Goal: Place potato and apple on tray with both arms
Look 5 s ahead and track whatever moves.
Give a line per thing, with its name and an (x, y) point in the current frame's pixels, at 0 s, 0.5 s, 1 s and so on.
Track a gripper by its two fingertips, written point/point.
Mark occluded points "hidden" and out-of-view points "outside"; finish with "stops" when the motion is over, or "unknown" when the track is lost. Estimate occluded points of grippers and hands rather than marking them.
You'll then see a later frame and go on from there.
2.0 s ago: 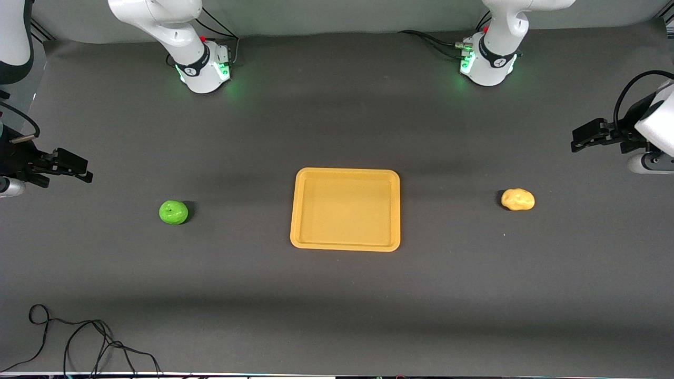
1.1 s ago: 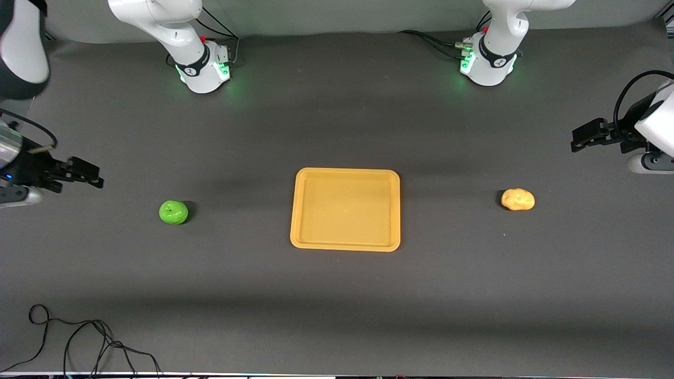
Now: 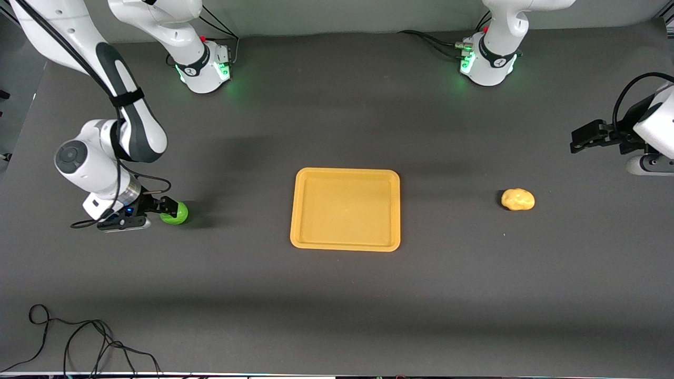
green apple: (174, 213) (174, 213) (174, 213) (174, 214) (170, 215) (158, 213) (159, 212) (165, 207) (221, 194) (282, 189) (314, 196)
robot's right gripper: (146, 218)/(174, 215) (154, 215)/(181, 212) (160, 215)/(186, 212) (162, 215)/(185, 212) (158, 217)/(181, 213) (147, 214)/(172, 210) (147, 213)/(172, 210) (152, 209)/(178, 205) (207, 192)/(235, 193) (270, 185)/(297, 190) (303, 193)/(328, 197)

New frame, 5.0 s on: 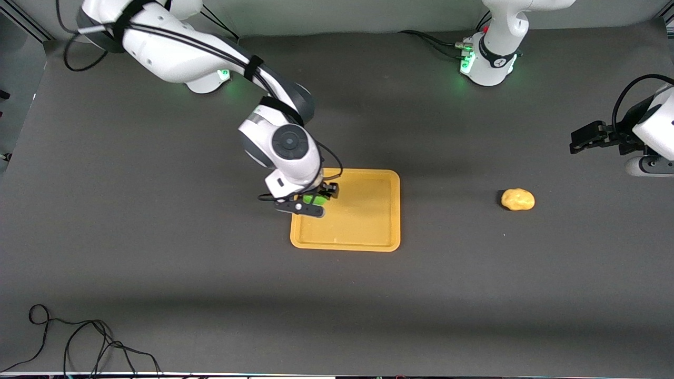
robot's left gripper: (574, 149)/(619, 150) (573, 150)/(619, 151) (572, 151)/(617, 152) (572, 151)/(617, 152) (572, 151)/(617, 152) (569, 154)/(614, 155) (562, 171)/(604, 171) (545, 194)/(581, 196) (533, 202)/(566, 205) (520, 211)/(551, 215) (519, 214)/(545, 204)
robot's right gripper: (302, 192)/(327, 197) (309, 196)/(333, 201) (311, 199)/(334, 204) (309, 199)/(336, 205) (306, 204)/(333, 210) (279, 209)/(310, 216) (241, 204)/(274, 210) (191, 191)/(226, 195) (152, 175)/(186, 177) (111, 173)/(143, 173) (99, 169)/(131, 168)

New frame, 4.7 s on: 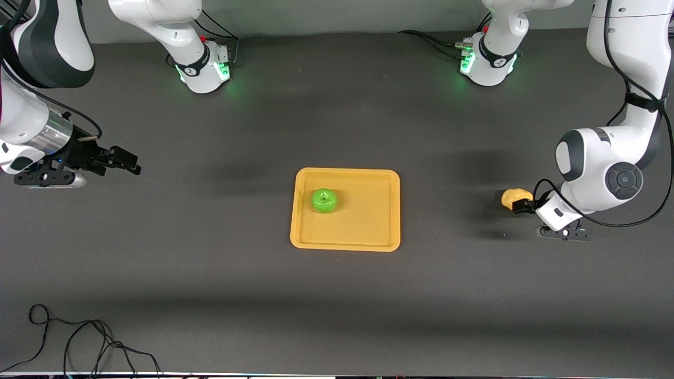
yellow potato: (517, 199) (517, 199) (517, 199) (517, 198) (516, 197) (498, 202) (479, 208) (460, 213) hidden (360, 199) (360, 199)
robot's left gripper: (517, 211)/(547, 213) (518, 217)/(539, 200) (516, 214)/(526, 188) (517, 209)/(520, 184) (516, 208)/(518, 188) (517, 214)/(523, 194) (501, 214)/(520, 201) (452, 214)/(475, 209) (384, 200)/(408, 199) (352, 198)/(374, 198) (344, 197)/(365, 198)

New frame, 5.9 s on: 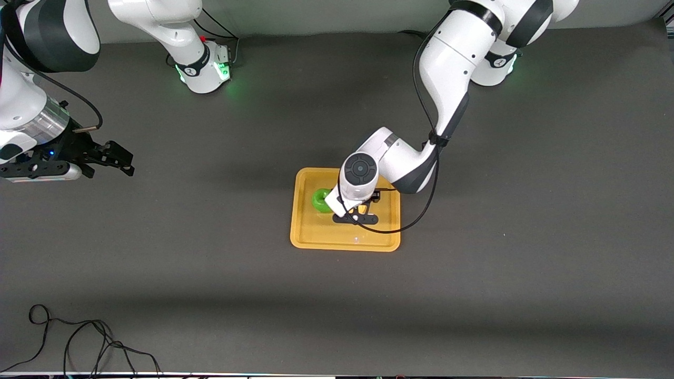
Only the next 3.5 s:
robot's left gripper: (343, 200)/(365, 201) (340, 201)/(367, 202) (347, 204)/(377, 204) (386, 203)/(420, 202) (472, 190)/(512, 189) (543, 165)/(588, 165) (552, 153)/(597, 153) (564, 148)/(609, 149)

